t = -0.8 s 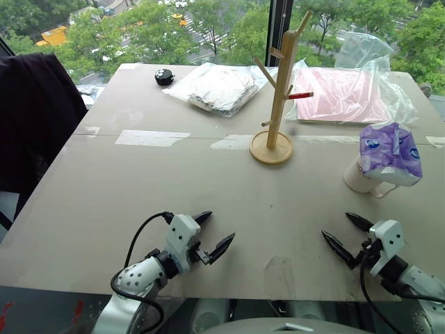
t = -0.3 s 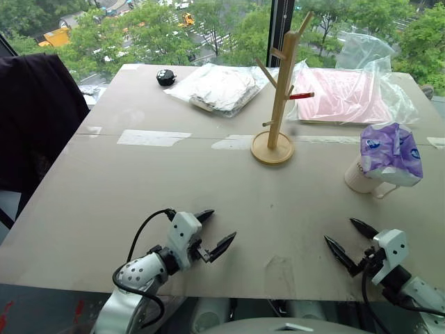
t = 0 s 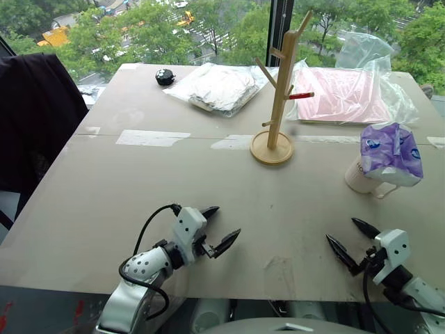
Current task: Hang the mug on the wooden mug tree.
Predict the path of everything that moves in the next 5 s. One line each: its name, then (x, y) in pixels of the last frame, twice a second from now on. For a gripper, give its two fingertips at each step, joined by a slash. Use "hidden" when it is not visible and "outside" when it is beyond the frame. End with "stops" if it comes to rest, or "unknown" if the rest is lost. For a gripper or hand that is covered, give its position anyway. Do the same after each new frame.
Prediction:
purple tissue pack: (391, 154) (391, 154) (391, 154) (392, 154) (395, 156) (397, 152) (435, 179) hidden hidden hidden hidden
left gripper: (220, 207)/(241, 229) (246, 177)/(264, 207) (264, 166)/(278, 202) (271, 162)/(283, 202) (276, 155)/(290, 194) (285, 150)/(299, 191) (317, 144)/(327, 188) (321, 157)/(328, 201) (318, 172)/(323, 216) (315, 167)/(323, 209) (312, 162)/(323, 202)
right gripper: (326, 235)/(351, 218) (345, 173)/(381, 151) (379, 146)/(416, 137) (396, 151)/(415, 150) (396, 157)/(402, 154) (403, 155)/(410, 153) outside outside (389, 186)/(424, 192) (381, 186)/(411, 191) (373, 186)/(398, 189)

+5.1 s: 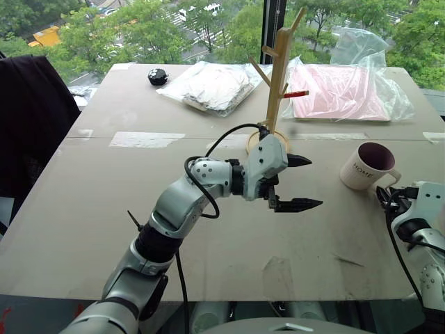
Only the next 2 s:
cream mug with HOME lettering: (369, 166) (364, 175) (345, 134) (327, 120) (295, 119)
left gripper: (312, 162)/(323, 202) (307, 166)/(321, 203) (246, 138)/(276, 159) (237, 136)/(270, 156) (242, 138)/(274, 160)
right gripper: (378, 186)/(389, 187) (379, 186)/(385, 184) (369, 123)/(372, 118) (341, 99)/(343, 93) (305, 97)/(307, 87)

